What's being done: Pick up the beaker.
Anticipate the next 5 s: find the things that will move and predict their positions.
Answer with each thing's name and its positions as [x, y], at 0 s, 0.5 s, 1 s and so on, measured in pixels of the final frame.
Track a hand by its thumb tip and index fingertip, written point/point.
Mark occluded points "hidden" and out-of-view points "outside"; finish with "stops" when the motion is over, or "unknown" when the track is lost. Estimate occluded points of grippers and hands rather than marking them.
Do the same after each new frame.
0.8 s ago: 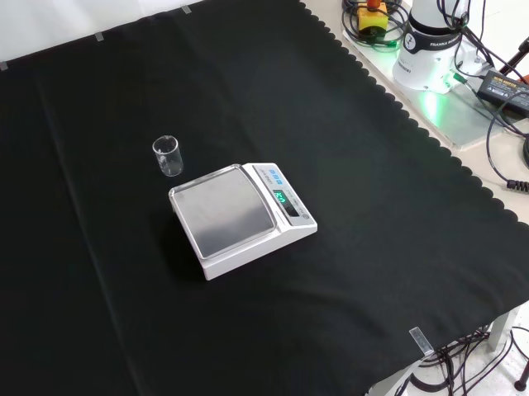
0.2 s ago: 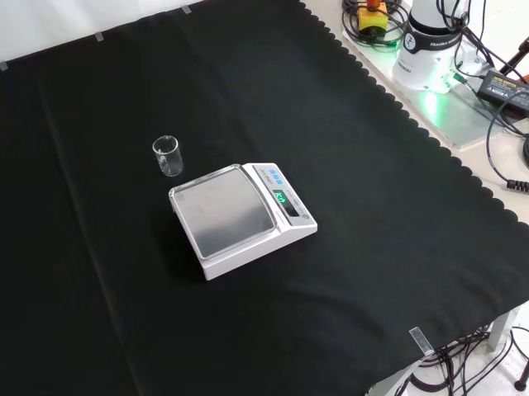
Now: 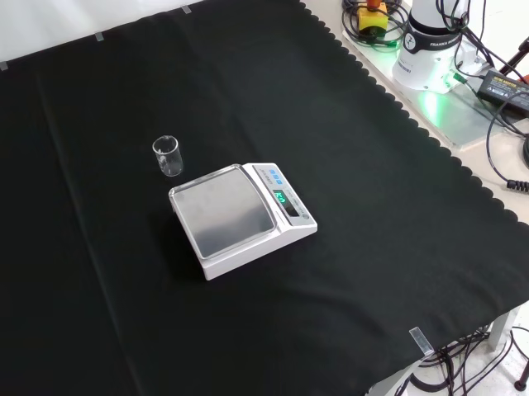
white five-fingered robot hand: outside outside [198, 22]/[141, 11] [183, 42]/[123, 32] [169, 74]/[106, 68] [169, 100]/[103, 93] [175, 116]/[111, 112] [180, 136]/[120, 135] [188, 152]/[130, 154] [193, 160]/[137, 164] [189, 163]/[144, 167]

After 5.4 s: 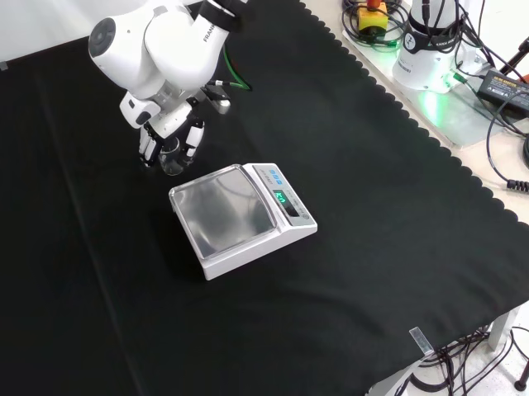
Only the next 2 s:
clear glass beaker: [170, 155] [167, 154] [167, 148] [164, 137] [166, 121]
white five-fingered robot hand: [183, 164]/[151, 167] [179, 163]/[150, 167] [179, 157]/[149, 162] [177, 144]/[144, 148] [179, 129]/[145, 134]

